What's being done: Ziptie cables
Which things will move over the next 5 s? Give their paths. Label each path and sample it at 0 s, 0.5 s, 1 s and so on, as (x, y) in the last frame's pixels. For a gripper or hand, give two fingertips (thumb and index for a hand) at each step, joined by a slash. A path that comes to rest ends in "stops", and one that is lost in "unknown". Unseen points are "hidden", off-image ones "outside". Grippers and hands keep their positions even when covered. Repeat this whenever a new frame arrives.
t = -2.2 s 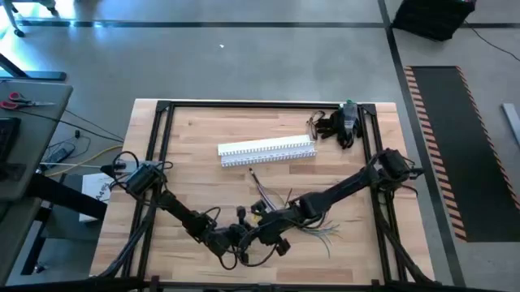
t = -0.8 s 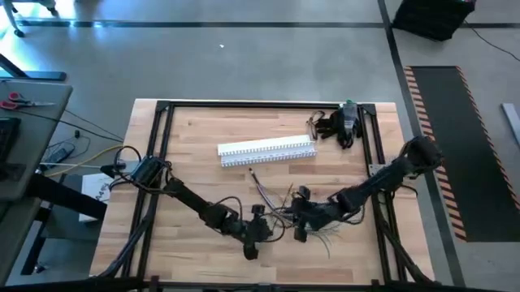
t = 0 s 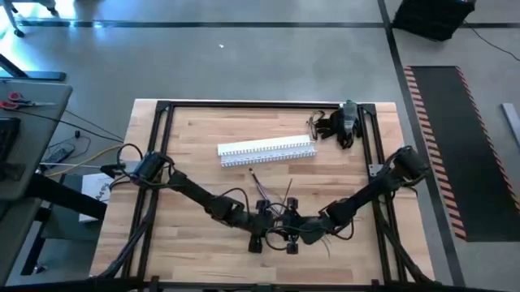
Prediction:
right gripper: (269, 225)/(270, 230) (269, 224)/(270, 230) (271, 222)/(271, 227) (271, 223)/(271, 227) (271, 222)/(271, 226) (272, 222)/(272, 225) (273, 222)/(273, 225) (278, 216)/(278, 219) (285, 189)/(286, 192) (278, 183)/(280, 186) (275, 182)/(277, 185)

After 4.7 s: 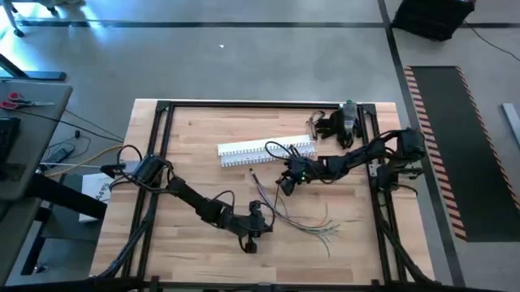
right gripper: (275, 180)/(277, 183) (275, 183)/(276, 186) (271, 181)/(273, 183) (269, 185)/(271, 188) (271, 194)/(272, 196) (270, 188)/(271, 190) (268, 186)/(269, 188) (267, 185)/(268, 187) (267, 185)/(268, 188) (271, 189)/(271, 192) (275, 192)/(274, 195)

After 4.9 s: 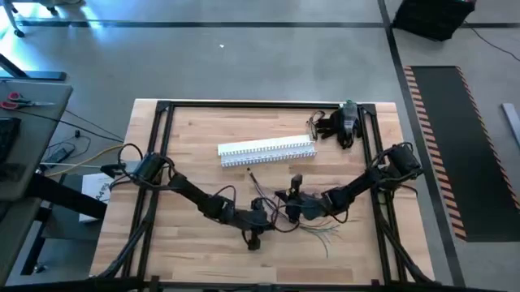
right gripper: (275, 191)/(275, 194) (274, 197)/(273, 199) (274, 201)/(273, 203) (274, 204)/(273, 206) stops

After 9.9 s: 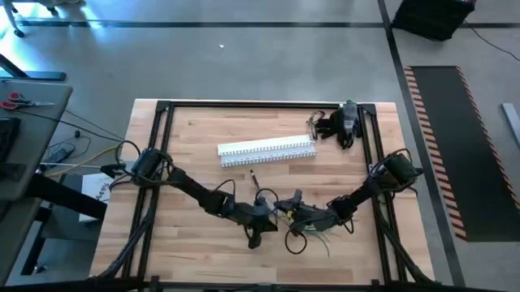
hand on the left: outside outside outside outside outside outside outside outside (371, 16)/(366, 19) (414, 60)/(407, 64) (486, 129)/(478, 133)

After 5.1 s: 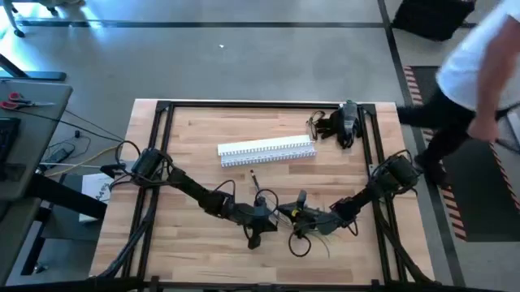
hand on the left: (496, 138)/(487, 141) outside outside outside outside outside outside (460, 8)/(455, 2) outside outside outside

